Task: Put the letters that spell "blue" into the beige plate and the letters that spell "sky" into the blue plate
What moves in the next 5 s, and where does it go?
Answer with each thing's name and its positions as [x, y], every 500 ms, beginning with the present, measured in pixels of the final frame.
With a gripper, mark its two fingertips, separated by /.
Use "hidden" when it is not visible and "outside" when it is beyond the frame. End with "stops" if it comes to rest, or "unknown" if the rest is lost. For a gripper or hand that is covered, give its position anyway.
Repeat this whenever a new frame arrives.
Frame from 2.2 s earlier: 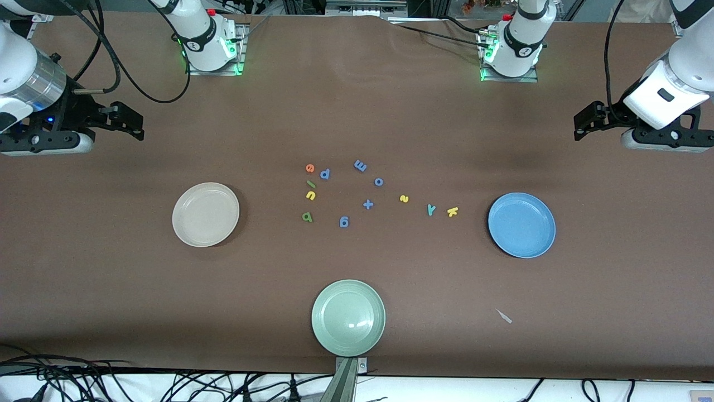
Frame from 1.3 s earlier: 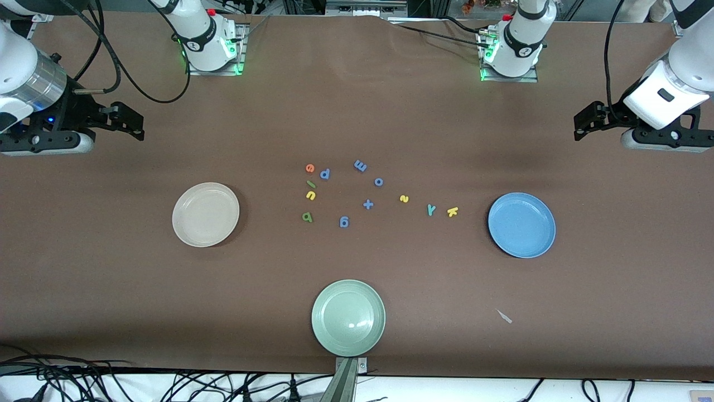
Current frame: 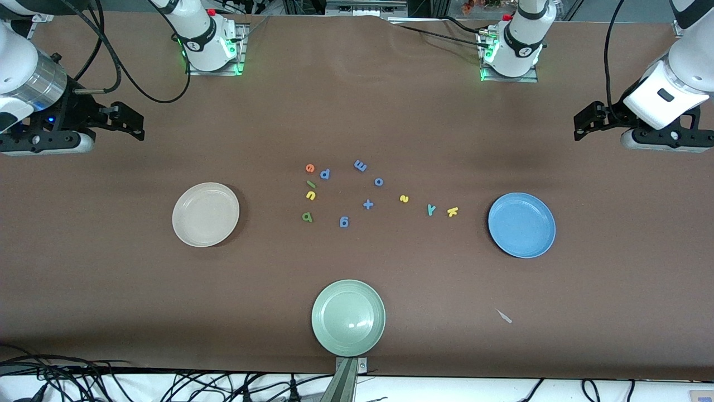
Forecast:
robot's left gripper: [577, 136]/[620, 139] [576, 136]/[620, 139] [576, 136]/[620, 139] [576, 136]/[620, 139] [577, 136]/[620, 139] [577, 136]/[620, 139] [554, 147]/[594, 151] [483, 175]/[517, 183] [449, 206]/[478, 219] [452, 204]/[472, 228] [449, 199]/[461, 226]
robot's right gripper: [97, 139]/[141, 138] [97, 139]/[141, 138] [97, 140]/[141, 138] [102, 143]/[145, 141] [143, 170]/[182, 166] [204, 188]/[241, 182] [256, 204]/[289, 202] [286, 215]/[316, 212] [289, 220]/[318, 216] [293, 220]/[314, 217] [299, 220]/[307, 219]

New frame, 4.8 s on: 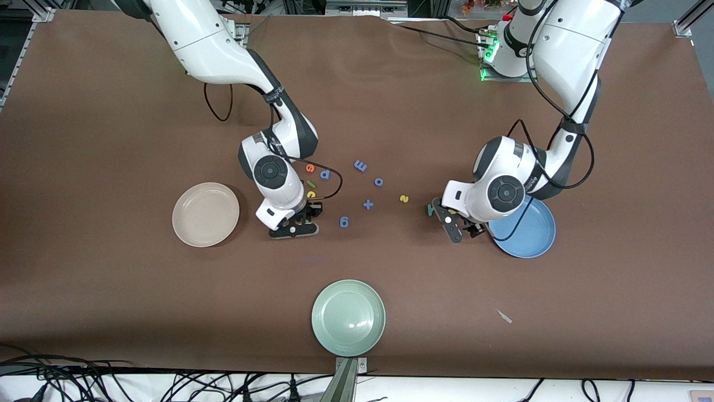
yellow letter k: [452, 211] hidden hidden hidden hidden hidden hidden hidden [514, 214] stops
robot's left gripper: [451, 200]/[465, 226] [448, 199]/[458, 223] [449, 210]/[452, 217] [459, 207]/[461, 214] [505, 211]/[508, 218] [517, 207]/[521, 218] [486, 200]/[504, 225] [440, 205]/[465, 221] [417, 202]/[443, 213] [420, 205]/[441, 214] [426, 206]/[434, 209]
robot's right gripper: [298, 220]/[309, 219] [289, 221]/[297, 219] [225, 215]/[234, 212] [199, 209]/[208, 206] [206, 207]/[224, 201] [267, 187]/[286, 186] [294, 186]/[312, 187] [303, 189]/[321, 191] [305, 190]/[322, 192] [310, 193]/[316, 194] [282, 202]/[284, 202]

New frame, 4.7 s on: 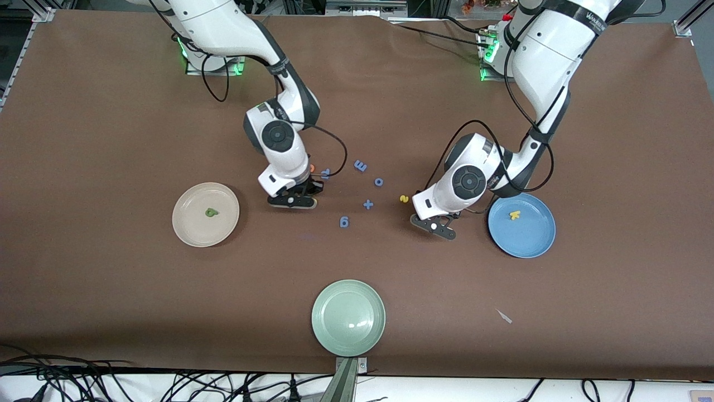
yellow letter u: hidden hidden [312, 202] hidden hidden hidden hidden hidden hidden hidden [224, 209]
robot's left gripper: [424, 207]/[436, 212] [434, 202]/[441, 206] [473, 201]/[482, 205] [515, 208]/[523, 213] [490, 202]/[513, 215] [429, 192]/[460, 198] [392, 199]/[418, 199] [393, 199]/[416, 199] [394, 196]/[412, 196] [401, 198]/[409, 198] [446, 199]/[455, 199]
robot's right gripper: [305, 197]/[307, 197] [279, 201]/[284, 201] [297, 202]/[315, 203] [305, 204]/[323, 205] [305, 205]/[321, 207] [307, 206]/[318, 207] [309, 207]/[317, 207] [286, 210]/[294, 210] [233, 212]/[242, 210] [212, 212]/[222, 209] [209, 212]/[230, 207]

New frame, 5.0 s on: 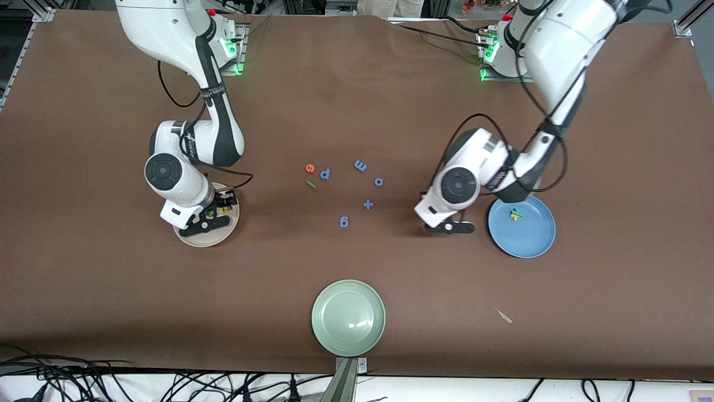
robot's left gripper: [440, 199]/[449, 199] [496, 203]/[505, 204] [500, 203]/[526, 208] [498, 201]/[532, 207] [548, 187]/[593, 191] [581, 175]/[627, 174] [579, 165]/[623, 164] [574, 157]/[617, 157] stops
robot's right gripper: [208, 213]/[229, 207] [243, 203]/[265, 200] [283, 185]/[306, 186] [304, 177]/[325, 179] [302, 182]/[323, 185] [303, 183]/[318, 185] [306, 184]/[314, 185] [309, 184]/[312, 184] [286, 191]/[289, 191] [225, 202]/[228, 201] [201, 196]/[212, 193]

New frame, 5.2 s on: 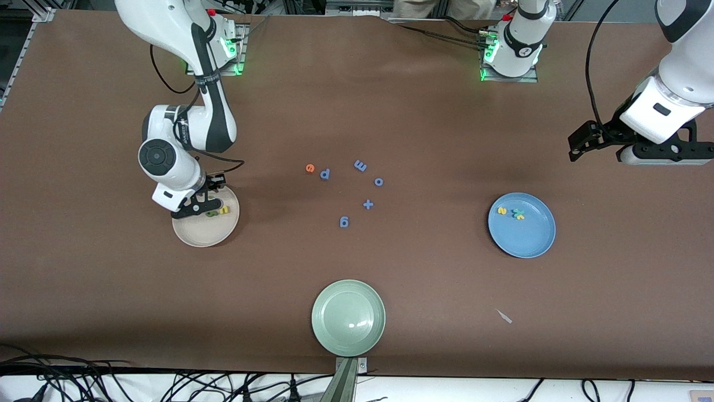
orange letter e: [310, 168] [310, 168] [310, 168] hidden hidden hidden hidden [254, 186] [215, 194] hidden hidden
robot's left gripper: [572, 157]/[615, 157] [572, 157]/[615, 157] [570, 156]/[614, 157] [567, 156]/[610, 157] [566, 156]/[609, 157] [566, 155]/[609, 156] [566, 155]/[609, 156] [566, 155]/[609, 156] [550, 148]/[594, 151] stops
robot's right gripper: [201, 193]/[215, 190] [240, 180]/[255, 179] [288, 161]/[303, 163] [300, 159]/[314, 161] [301, 164]/[315, 166] [302, 167]/[315, 170] [305, 168]/[313, 170] [268, 179]/[276, 179] [204, 196]/[213, 194] [173, 203]/[190, 197] [174, 206]/[196, 199]

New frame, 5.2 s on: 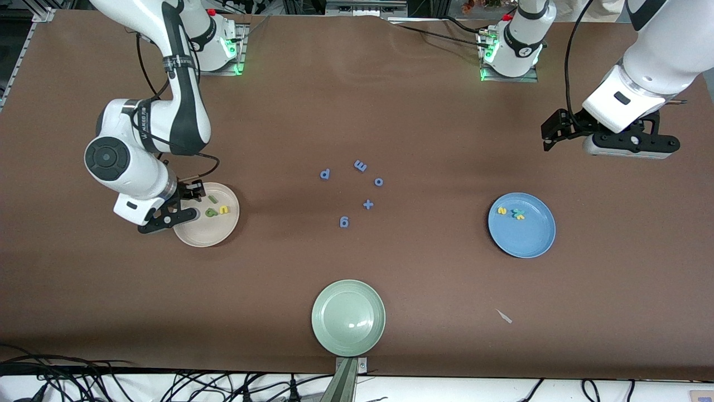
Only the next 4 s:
robot's right gripper: [176, 205]/[198, 199] [179, 196]/[203, 190] [173, 188]/[204, 181] [160, 178]/[200, 168] [148, 173]/[190, 163] [118, 158]/[161, 148] [98, 129]/[143, 119] [94, 128]/[139, 118] [86, 128]/[132, 119]

